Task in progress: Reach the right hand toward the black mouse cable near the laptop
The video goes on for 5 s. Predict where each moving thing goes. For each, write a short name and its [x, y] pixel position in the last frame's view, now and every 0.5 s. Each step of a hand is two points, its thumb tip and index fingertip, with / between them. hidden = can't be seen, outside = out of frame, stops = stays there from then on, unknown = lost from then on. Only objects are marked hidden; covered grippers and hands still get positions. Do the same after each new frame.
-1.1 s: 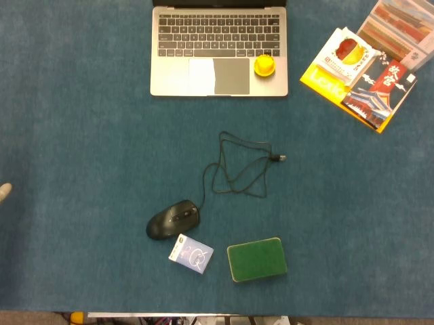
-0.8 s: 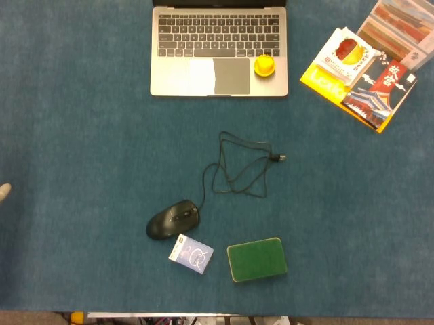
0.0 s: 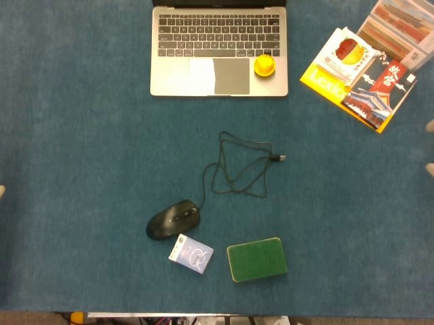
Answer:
right robot hand: [428, 167]/[428, 129] [395, 160]/[389, 138] [362, 162]/[355, 146] [330, 163]/[324, 149] [304, 165]/[296, 152] [293, 164]/[286, 153] [286, 163]/[281, 152] [280, 164]/[275, 153] [276, 165]/[275, 157] [274, 162]/[276, 156] [273, 152]/[277, 147]

